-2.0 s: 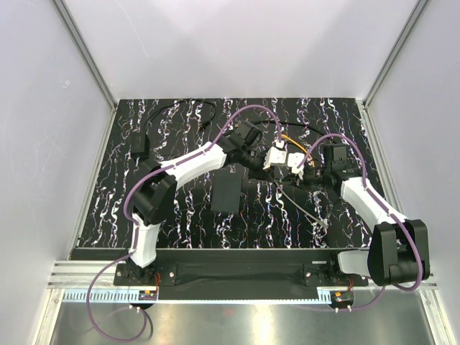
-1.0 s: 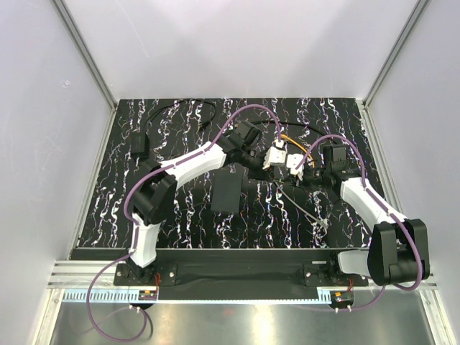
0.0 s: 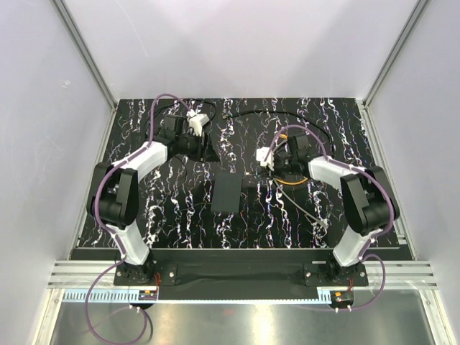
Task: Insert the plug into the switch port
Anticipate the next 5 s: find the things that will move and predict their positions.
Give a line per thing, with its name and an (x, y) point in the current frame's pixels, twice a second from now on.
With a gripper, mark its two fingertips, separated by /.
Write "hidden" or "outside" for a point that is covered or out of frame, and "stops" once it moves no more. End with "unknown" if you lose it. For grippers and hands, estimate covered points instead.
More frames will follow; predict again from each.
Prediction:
black rectangular network switch: (226, 192) (226, 192) (225, 192) (215, 198) (207, 198) stops
black ethernet cable: (289, 142) (282, 142) (280, 142) (277, 144) (275, 147) (276, 146) (273, 141) stops
left gripper: (218, 162)/(220, 159) (220, 165)/(221, 162) (214, 163)/(215, 161) (206, 189)/(208, 186) (203, 180)/(206, 177) (203, 178)/(205, 175) (213, 167)/(215, 161) (222, 160)/(224, 153) (224, 167)/(226, 160) (226, 166)/(226, 163) (225, 169)/(226, 165)
right gripper: (257, 176)/(257, 172) (255, 181)/(254, 178) (250, 184)/(249, 180) (241, 191)/(240, 187) (238, 196)/(237, 192) (241, 189)/(240, 185) (239, 173)/(238, 170) (237, 170)/(236, 166) (237, 170)/(236, 166) (237, 171)/(236, 167) (237, 173)/(236, 170)

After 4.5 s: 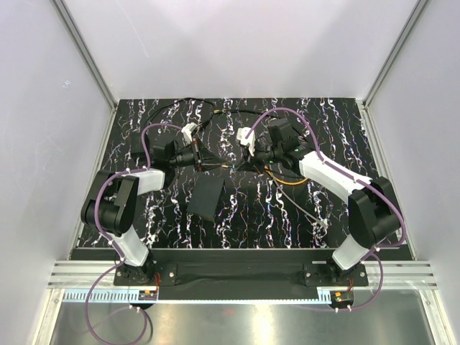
black ethernet cable: (272, 139) (272, 141) (273, 142) (274, 143) (275, 143) (275, 145) stops
left gripper: (226, 166)/(226, 162) (225, 169)/(226, 165) (225, 172)/(226, 168) (222, 171)/(224, 167) (215, 165)/(218, 158) (206, 169)/(209, 163) (199, 173)/(201, 168) (200, 174)/(202, 171) stops
right gripper: (236, 170)/(236, 167) (237, 173)/(236, 170) (237, 176)/(236, 172) (238, 177)/(237, 174) (239, 177)/(238, 173) (238, 184)/(238, 180) (238, 190)/(237, 186) (238, 191)/(237, 186) stops

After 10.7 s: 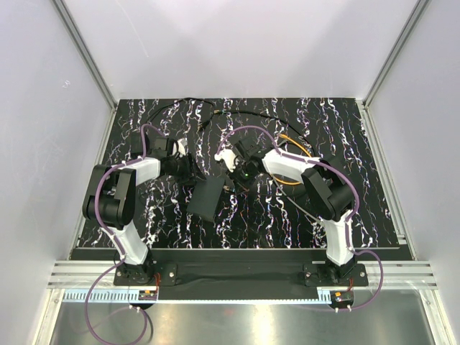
black rectangular network switch: (206, 198) (206, 198) (206, 198) (206, 197) (209, 194) (209, 192) (209, 191) (205, 190) (205, 188) (214, 186) (218, 186)
right gripper: (238, 193)/(237, 188) (238, 193)/(237, 188) (238, 193)/(237, 189) (237, 193)/(236, 189) (237, 192)/(237, 187) (238, 191)/(237, 187) (238, 191)/(237, 187) (236, 191)/(235, 187) (235, 188)/(235, 184) (238, 174)/(237, 171) (237, 169)/(236, 166)

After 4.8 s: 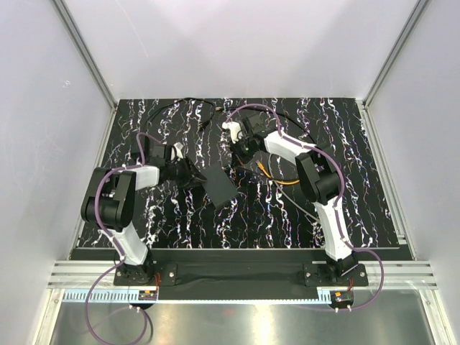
black rectangular network switch: (218, 185) (216, 188) (206, 190) stops
grey ethernet cable: (287, 189) (287, 189) (287, 189) (287, 189) (287, 189) (287, 189) (286, 186) (287, 186) (286, 186) (280, 178) (272, 149)
left gripper: (203, 185)/(207, 180) (204, 182)/(207, 178) (200, 179)/(202, 176) (197, 169)/(199, 166) (196, 161)/(198, 158) (196, 157)/(198, 153) (194, 155)/(196, 151) stops
right gripper: (236, 167)/(235, 164) (238, 172)/(236, 169) (241, 178)/(235, 176) (257, 155)/(250, 153) (269, 146)/(262, 145) (276, 147)/(269, 145) (273, 149)/(269, 148) (268, 145)/(265, 143) (271, 150)/(267, 148) (259, 150)/(256, 148) (255, 113)/(253, 110)

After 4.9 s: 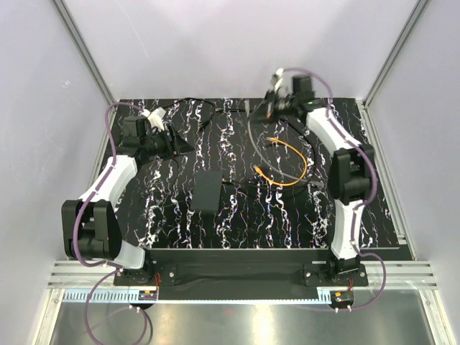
grey ethernet cable: (273, 157) (271, 108) (291, 125) (321, 143) (329, 154) (325, 158) (323, 160) (320, 165) (312, 182) (301, 181) (285, 188)
left gripper: (193, 152)/(195, 149) (194, 151)/(196, 148) (197, 149)/(198, 146) (222, 154)/(223, 150) (251, 164)/(248, 155) (267, 170)/(263, 159) (278, 176)/(275, 168) (280, 183)/(278, 176) (262, 187)/(260, 178) (242, 184)/(241, 178) (232, 184)/(231, 178)
right gripper: (251, 121)/(249, 117) (278, 75)/(276, 72) (288, 106)/(286, 102) (299, 156)/(298, 152) (299, 171)/(299, 167) (296, 169)/(296, 165) (292, 170)/(293, 166) (291, 173)/(291, 168) (288, 188)/(289, 182) (293, 197)/(293, 189) (315, 178)/(312, 172)

